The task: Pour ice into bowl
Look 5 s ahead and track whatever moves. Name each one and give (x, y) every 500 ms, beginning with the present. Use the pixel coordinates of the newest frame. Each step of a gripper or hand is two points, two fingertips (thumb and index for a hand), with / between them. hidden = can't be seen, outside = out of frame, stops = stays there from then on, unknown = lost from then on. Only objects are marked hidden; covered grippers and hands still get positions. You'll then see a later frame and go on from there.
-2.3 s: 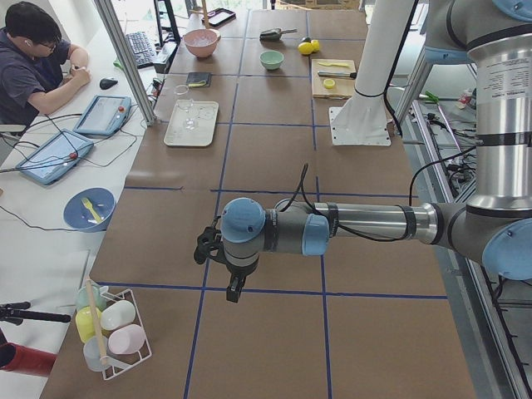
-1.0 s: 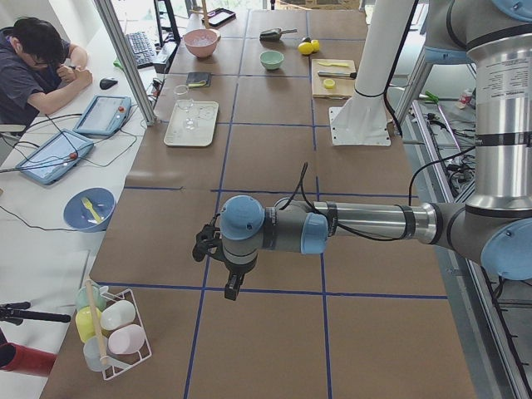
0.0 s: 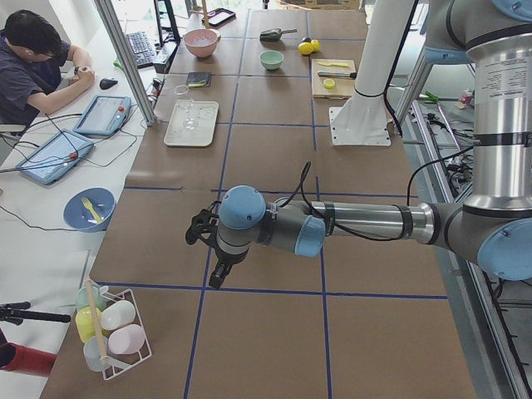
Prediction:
green bowl: (272, 60) (272, 60) (272, 60) (272, 60) (272, 60) (272, 60) (272, 60) (268, 60) (263, 61) (261, 78) (261, 100)
robot's left gripper: (210, 274)/(229, 248) (201, 264)/(222, 241) (211, 290)/(230, 266) (222, 295)/(238, 269) (221, 291)/(237, 265) (219, 289)/(236, 263) stops
robot's right gripper: (268, 11)/(266, 5) (267, 11)/(265, 4) (266, 11)/(263, 5) (266, 21)/(263, 15) (272, 43)/(269, 36) (273, 57)/(271, 50) (273, 58)/(272, 52) (271, 56)/(271, 55) (264, 55)/(264, 55) (260, 69)/(260, 69) (261, 94)/(261, 93)

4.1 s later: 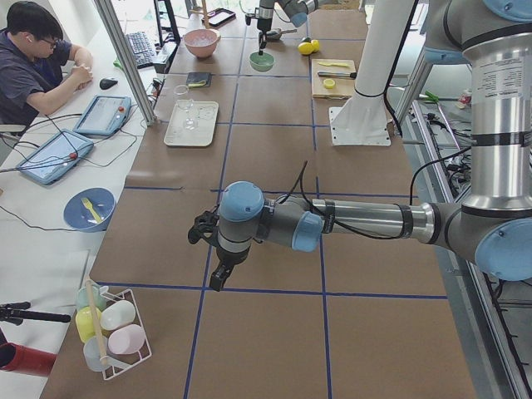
green bowl: (262, 62) (261, 83) (261, 104) (260, 125) stops
robot's left gripper: (219, 286)/(236, 261) (219, 286)/(236, 260) (219, 286)/(236, 260) (219, 286)/(236, 260) (220, 287)/(236, 261) (221, 289)/(237, 263) (219, 283)/(236, 257) (212, 264)/(232, 241) (201, 236)/(223, 215) (203, 214)/(220, 193) (223, 210)/(235, 188)
robot's right gripper: (261, 57)/(261, 56) (260, 73)/(260, 73) (261, 100)/(261, 100) (263, 118)/(263, 117) (264, 120)/(265, 119) (252, 110)/(255, 102) (240, 69)/(241, 61) (238, 40)/(235, 32) (248, 23)/(243, 16) (257, 17)/(252, 11) (260, 16)/(255, 10)

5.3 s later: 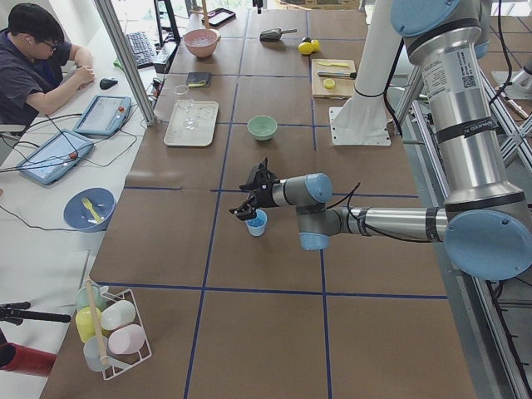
robot's left gripper: (230, 211)/(240, 189) (241, 214)/(247, 193) (248, 223)/(251, 202) (253, 225)/(256, 205) (255, 227)/(258, 208) (255, 231)/(258, 212) (255, 236)/(258, 217) (255, 237)/(258, 218) (255, 236)/(258, 217) (252, 236)/(254, 217) (250, 236)/(252, 217)

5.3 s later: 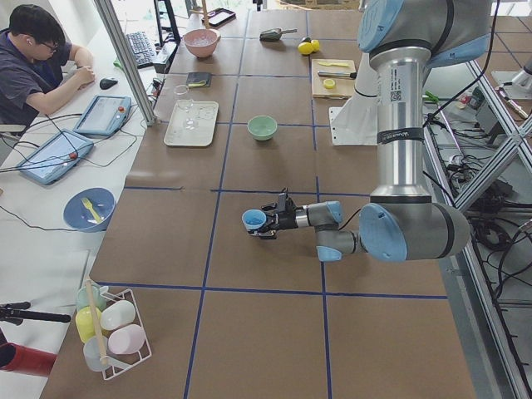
light blue cup: (254, 221) (252, 206) (248, 189) (243, 169) (236, 143) (234, 126) (241, 123) (246, 122) stops
hand on the left: (85, 67)/(92, 71) (85, 67)/(92, 71) (85, 67)/(92, 71) (85, 66)/(92, 71) (85, 66)/(93, 71) (80, 62)/(88, 66) (65, 53)/(71, 53) (56, 49)/(62, 45) stops
robot's left gripper: (248, 231)/(250, 217) (248, 221)/(251, 208) (240, 199)/(247, 189) (233, 171)/(242, 166) (223, 140)/(232, 139) (226, 123)/(235, 126) (237, 118)/(244, 127) (240, 115)/(245, 128) (242, 114)/(246, 128) stops

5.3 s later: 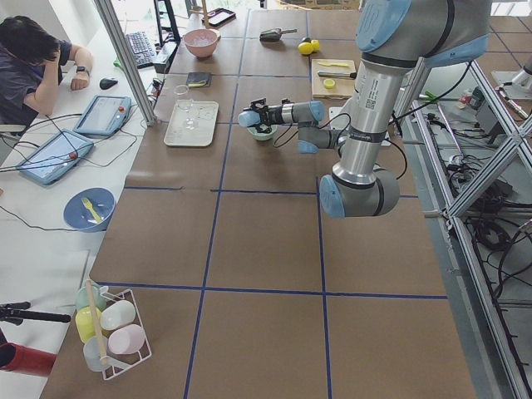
light blue cup: (249, 119) (236, 127) (225, 137) (232, 161) (238, 184) (241, 203) (244, 216) (244, 218) (245, 219) (249, 220) (252, 222)
hand on the left: (52, 51)/(58, 44) (52, 51)/(58, 44) (52, 51)/(58, 44) (53, 53)/(60, 46) (54, 54)/(61, 47) (56, 54)/(62, 47) (57, 54)/(63, 47) (57, 55)/(64, 48) (57, 56)/(64, 49) stops
robot's left gripper: (244, 111)/(247, 126) (234, 110)/(238, 124) (218, 129)/(227, 139) (216, 154)/(227, 160) (229, 188)/(242, 184) (240, 218)/(250, 205) (235, 228)/(242, 212) (235, 231)/(241, 214) (240, 230)/(243, 214) (244, 232)/(248, 217) (247, 233)/(251, 219)

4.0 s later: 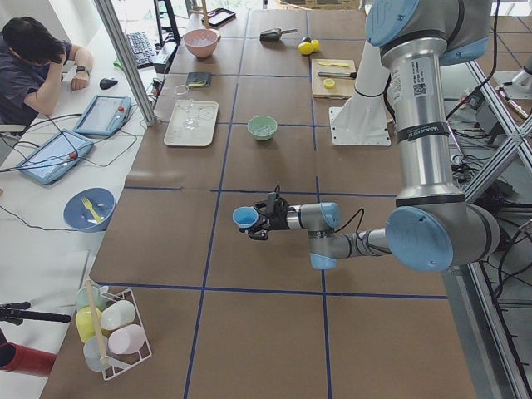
light blue cup: (245, 219) (249, 220) (252, 222) (255, 224) stops
hand on the left: (57, 56)/(64, 49) (59, 57)/(65, 50) (60, 57)/(67, 52) (61, 58)/(68, 53) (60, 56)/(65, 50) (61, 52)/(66, 49) (64, 48)/(71, 51) (56, 50)/(63, 49) (48, 51)/(55, 47) (49, 50)/(52, 47) (44, 47)/(48, 43)
robot's left gripper: (239, 229)/(243, 213) (244, 232)/(247, 217) (247, 233)/(251, 219) (249, 233)/(252, 219) (249, 234)/(253, 218) (247, 235)/(252, 214) (246, 227)/(250, 206) (246, 214)/(253, 195) (228, 214)/(241, 199) (198, 217)/(215, 203) (190, 247)/(204, 228)

